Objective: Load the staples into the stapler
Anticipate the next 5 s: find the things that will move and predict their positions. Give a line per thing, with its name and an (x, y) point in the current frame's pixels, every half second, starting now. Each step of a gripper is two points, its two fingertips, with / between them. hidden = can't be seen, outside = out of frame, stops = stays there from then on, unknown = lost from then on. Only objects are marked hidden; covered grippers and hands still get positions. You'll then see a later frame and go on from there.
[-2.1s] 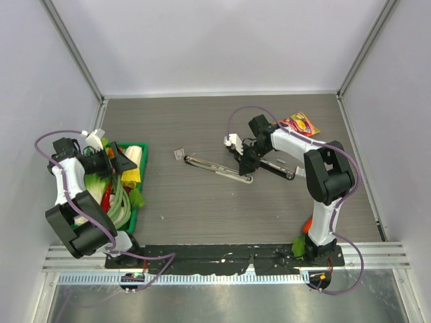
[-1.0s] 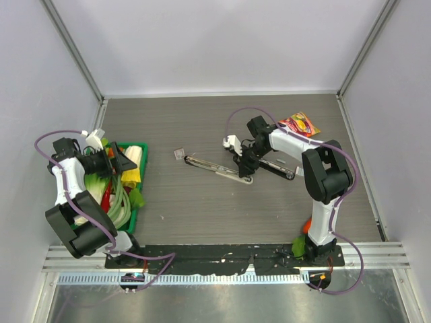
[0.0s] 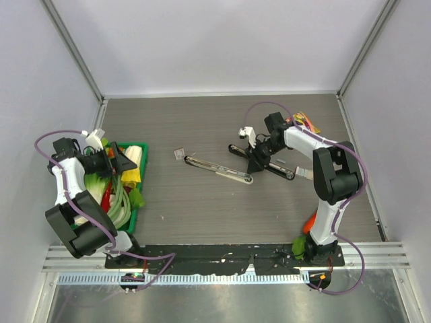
black stapler: (261, 162) (261, 162) (261, 162) (261, 162) (261, 163) (257, 169) stops
robot's left gripper: (122, 171)/(136, 165) (122, 171)/(136, 165) (123, 170)/(137, 165) (122, 165)/(137, 163) (124, 168)/(138, 166) (124, 170)/(139, 168) (126, 174)/(141, 176) stops
robot's right gripper: (248, 173)/(250, 167) (245, 182)/(246, 177) (268, 153)/(273, 148) (285, 157)/(292, 151) (280, 167)/(285, 162) (286, 168)/(291, 164) (303, 170)/(309, 169) (288, 160)/(295, 156) (284, 160)/(290, 153) (281, 163)/(286, 156) (280, 165)/(285, 158)

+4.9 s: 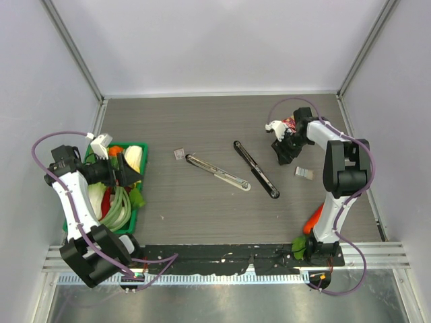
silver staple strip: hidden hidden (278, 164) (259, 161) (250, 167) hidden hidden hidden hidden hidden hidden
robot's left gripper: (126, 175)/(142, 176) (126, 175)/(142, 176) (128, 173)/(144, 177) (171, 139)/(180, 164) (227, 152)/(227, 179) (241, 159)/(237, 183) (245, 168)/(242, 182) (244, 172)/(242, 180) (243, 175)/(242, 177) (244, 177)/(243, 179) (226, 174)/(226, 177)
robot's right gripper: (280, 164)/(285, 157) (281, 165)/(284, 160) (280, 168)/(281, 166) (265, 158)/(266, 155) (252, 169)/(252, 167) (249, 174)/(249, 172) (248, 175)/(247, 174) (248, 176)/(247, 175) (248, 176)/(248, 174) (249, 171)/(248, 169) (256, 178)/(257, 176)

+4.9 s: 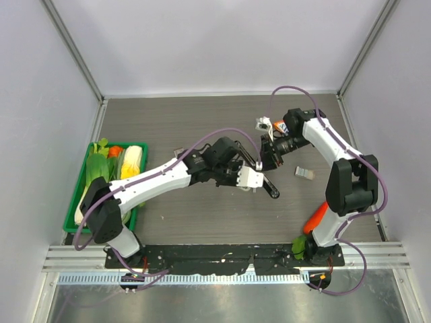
robot's left gripper: (236, 177)/(235, 179) (212, 191)/(211, 200) (210, 193)/(209, 208) (211, 190)/(210, 205) (210, 190)/(210, 206) (210, 190)/(209, 206) (215, 176)/(214, 194) (215, 177)/(215, 195) stops
robot's right gripper: (253, 172)/(253, 170) (254, 185)/(256, 182) (256, 187)/(259, 184) (255, 189)/(257, 187) (256, 189)/(257, 188) (255, 190)/(255, 190) (253, 189)/(254, 189) (252, 192)/(256, 186) (255, 194)/(259, 188) (255, 193)/(256, 191) (251, 194)/(252, 193)

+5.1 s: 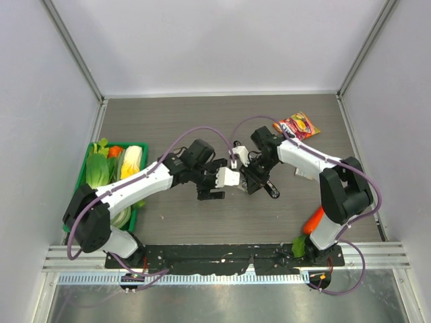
robot's left gripper: (219, 177)/(217, 198) (242, 184)/(234, 207) (243, 188)/(237, 205) (243, 191)/(240, 202) (243, 192)/(242, 195) (243, 193)/(242, 196) (235, 186)/(235, 189) (240, 194)/(240, 195) (244, 194)/(244, 195) stops
robot's right gripper: (250, 193)/(251, 191) (247, 198)/(247, 197) (246, 196)/(245, 195) (246, 194)/(245, 193) (246, 195)/(246, 194) (251, 190)/(249, 185) (274, 182)/(278, 171) (259, 190)/(259, 173) (249, 188)/(248, 172) (246, 188)/(245, 178) (245, 187)/(245, 182)

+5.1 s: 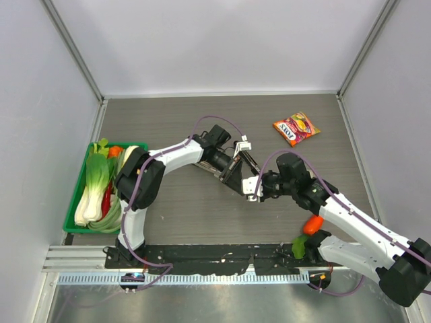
robot's left gripper: (245, 193)/(245, 194) (244, 189)/(243, 192) (224, 158)/(226, 168) (180, 151)/(191, 163) (154, 166)/(170, 177) stops
robot's right gripper: (245, 186)/(245, 182) (247, 187)/(247, 183) (261, 188)/(262, 185) (275, 183)/(277, 181) (268, 170)/(270, 168) (266, 172)/(268, 171) (265, 174)/(267, 172) stops

